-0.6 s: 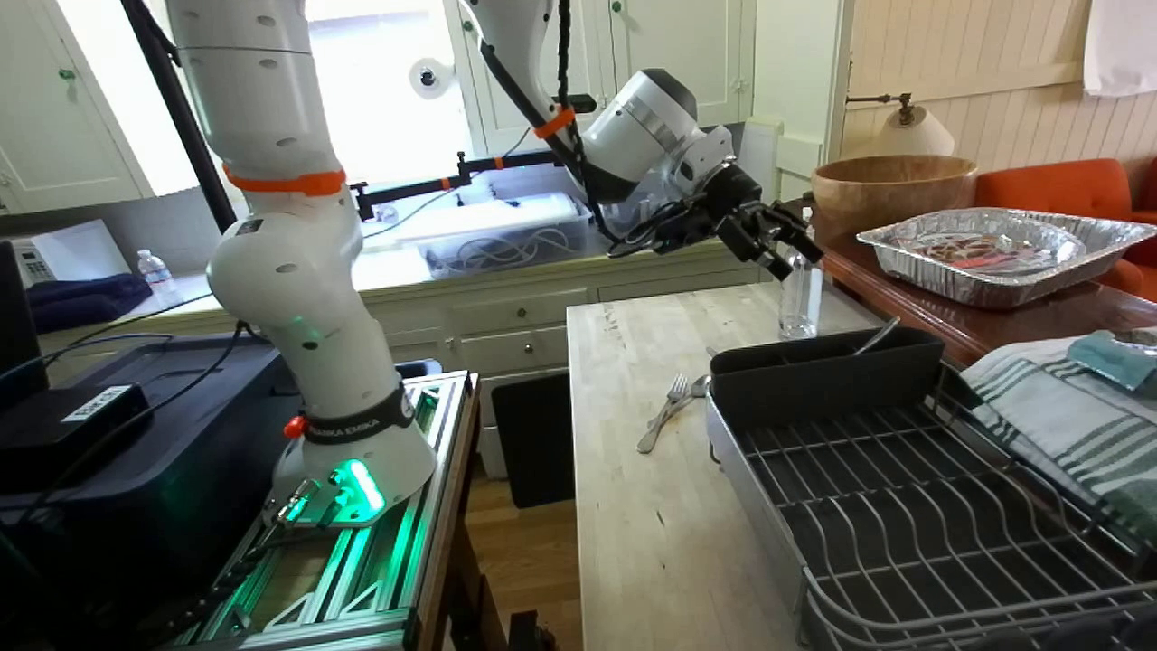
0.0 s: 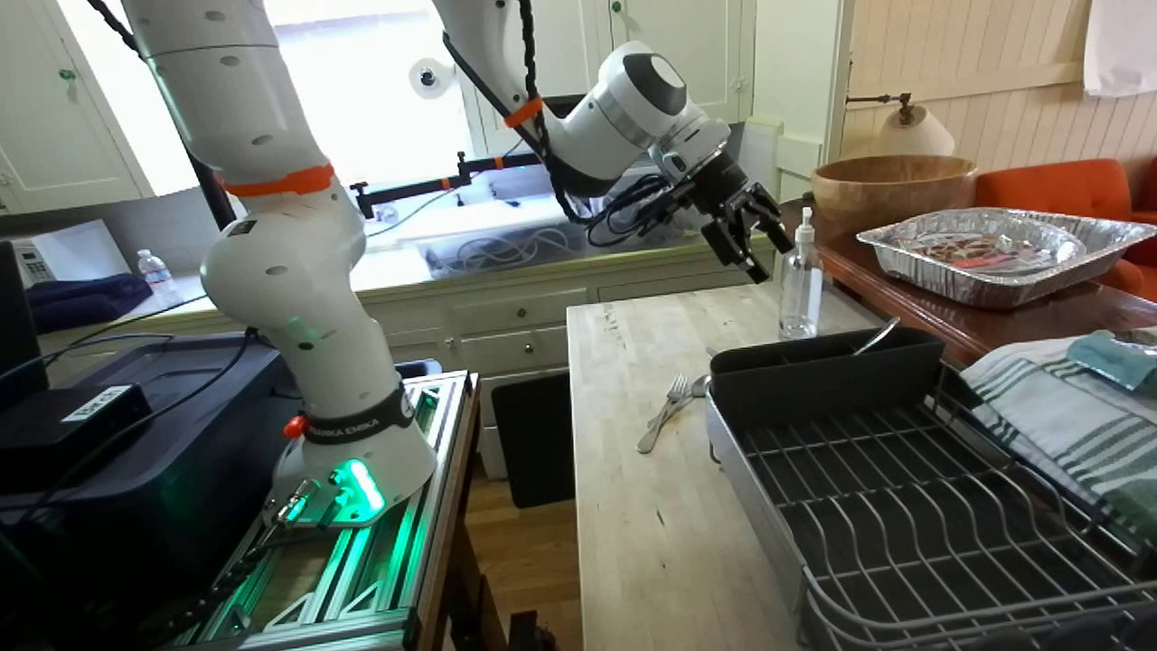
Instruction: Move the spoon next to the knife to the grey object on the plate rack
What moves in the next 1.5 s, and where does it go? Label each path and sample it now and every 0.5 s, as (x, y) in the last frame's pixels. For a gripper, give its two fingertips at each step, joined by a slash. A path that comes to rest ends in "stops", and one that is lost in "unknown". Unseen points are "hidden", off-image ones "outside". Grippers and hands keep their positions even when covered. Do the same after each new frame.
gripper: (765, 279)/(787, 251) (736, 293)/(759, 264) (709, 293)/(734, 265) (687, 292)/(708, 270)

